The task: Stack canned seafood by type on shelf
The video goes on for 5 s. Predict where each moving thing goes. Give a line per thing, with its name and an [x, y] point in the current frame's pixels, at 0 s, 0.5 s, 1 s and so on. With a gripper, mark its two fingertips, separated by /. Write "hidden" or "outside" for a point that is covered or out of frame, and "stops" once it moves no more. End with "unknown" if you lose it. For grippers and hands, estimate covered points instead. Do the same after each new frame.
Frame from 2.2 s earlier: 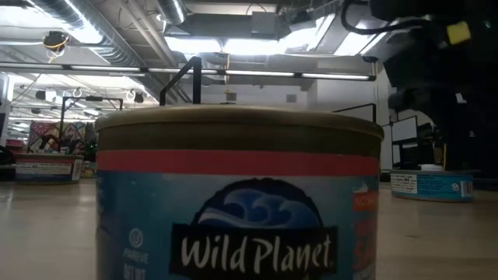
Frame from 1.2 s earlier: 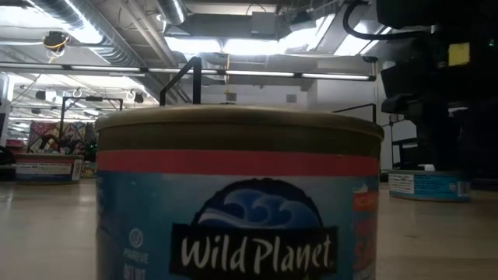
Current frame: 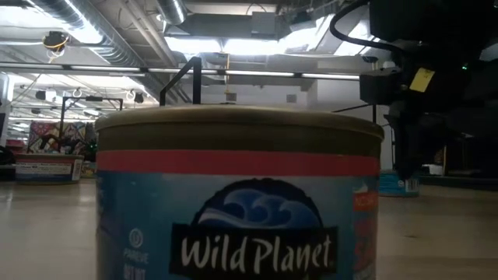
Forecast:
blue seafood can: [384, 183] [367, 183] [352, 184] hidden hidden hidden hidden [256, 111] [242, 106] [233, 101] [234, 105]
robot's right gripper: [404, 179]/[403, 178] [388, 176]/[388, 175] [357, 165]/[357, 165] [348, 160]/[348, 160] [346, 158]/[346, 158] [327, 134]/[327, 134] [300, 111]/[300, 111] [276, 101]/[276, 101] [257, 97]/[257, 97] [251, 92]/[251, 92] [251, 97]/[251, 97]

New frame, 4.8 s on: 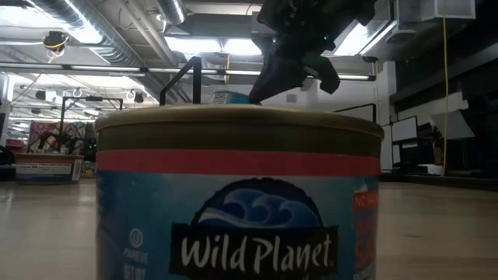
robot's left gripper: outside outside outside outside outside outside outside [29, 41]/[30, 28] outside outside outside
robot's right gripper: [251, 96]/[251, 96] [252, 98]/[252, 98] [250, 116]/[250, 116] [252, 117]/[249, 114] [252, 115]/[246, 105] [253, 112]/[247, 101] [259, 86]/[252, 77] [265, 76]/[254, 66] [273, 84]/[260, 73] stops

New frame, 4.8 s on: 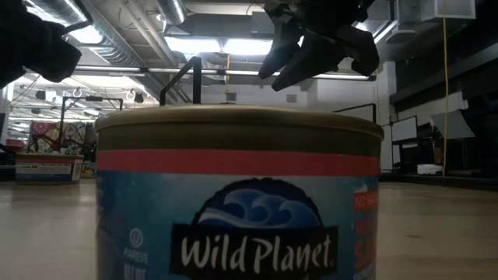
blue seafood can: hidden hidden hidden hidden [3, 169] [17, 169] [45, 154] [58, 153] [72, 153] [81, 154] [79, 155]
pink-striped gold seafood can: hidden hidden hidden hidden [3, 169] [17, 169] [45, 154] [58, 153] [72, 153] [81, 154] [79, 155]
robot's left gripper: outside outside outside outside outside [11, 146]/[11, 146] [28, 186]/[28, 186] [45, 186]/[45, 186] [66, 184]/[66, 184] [48, 185]/[38, 185] [39, 163]/[17, 143]
robot's right gripper: [273, 84]/[261, 74] [274, 83]/[260, 74] [274, 83]/[260, 73] [274, 83]/[260, 73] [282, 71]/[262, 65] [280, 67]/[260, 61] stops

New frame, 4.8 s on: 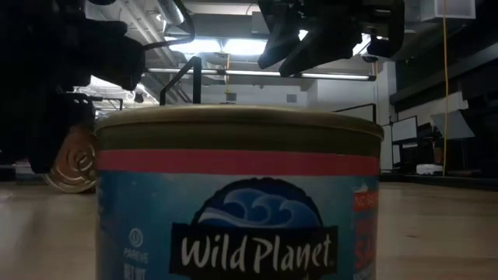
blue seafood can: [79, 155] [79, 155] [78, 155] [83, 155] [91, 155] [100, 156] [91, 156] [87, 146] [179, 56] [231, 19] [255, 18]
pink-striped gold seafood can: [79, 155] [79, 155] [78, 155] [83, 155] [91, 155] [100, 156] [91, 156] [87, 146] [179, 56] [231, 19] [255, 18]
robot's left gripper: [39, 172]/[13, 159] [53, 128]/[30, 102] [84, 103]/[66, 96] [94, 116]/[71, 117] [94, 135]/[71, 139] [122, 139]/[104, 141] [116, 143]/[98, 143] [109, 143]/[98, 138] [159, 82]/[154, 54] outside [285, 7]/outside
robot's right gripper: [280, 67]/[260, 61] [280, 67]/[260, 61] [280, 68]/[260, 61] [281, 68]/[261, 62] [281, 68]/[261, 62] [281, 68]/[261, 62] [286, 73]/[265, 66] [296, 93]/[276, 85] [344, 90]/[325, 87] [342, 14]/[333, 23] [322, 17]/[322, 29]

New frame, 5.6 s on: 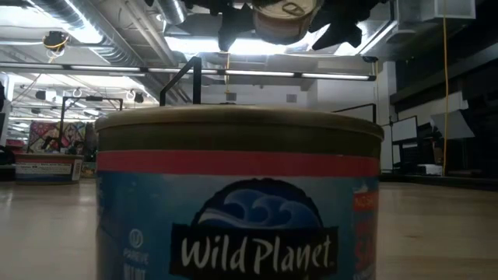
blue seafood can: [284, 16] [284, 14] [285, 6] [286, 3] [285, 2] [285, 3] [289, 2] [307, 24] [326, 53] [340, 77] [350, 98]
pink-striped gold seafood can: [284, 16] [284, 14] [285, 6] [286, 3] [285, 2] [285, 3] [289, 2] [307, 24] [326, 53] [340, 77] [350, 98]
robot's left gripper: [282, 20]/outside [283, 18]/outside [287, 5]/outside [287, 3]/outside [288, 1]/outside [288, 2]/outside outside outside [286, 6]/outside stops
robot's right gripper: [310, 27]/[313, 45] outside/[308, 15] outside/[306, 12] outside/[308, 4] outside/[293, 4] outside outside outside/[314, 14] [361, 31]/[362, 49] [392, 60]/[398, 77] [355, 80]/[360, 99]

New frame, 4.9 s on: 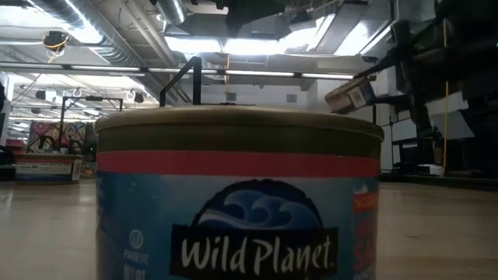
blue seafood can: [351, 96] [347, 105] [344, 113] [337, 119] hidden hidden hidden hidden hidden hidden hidden
pink-striped gold seafood can: [351, 96] [347, 105] [344, 113] [337, 119] hidden hidden hidden hidden hidden hidden hidden
robot's right gripper: [355, 76]/[360, 96] [355, 89]/[361, 108] [346, 95]/[351, 113] [338, 102]/[343, 120] [330, 104]/[335, 122] [326, 111]/[332, 128] [326, 113]/[334, 134] [324, 108]/[331, 134] [324, 110]/[329, 135] [326, 113]/[329, 136] [321, 115]/[327, 139]

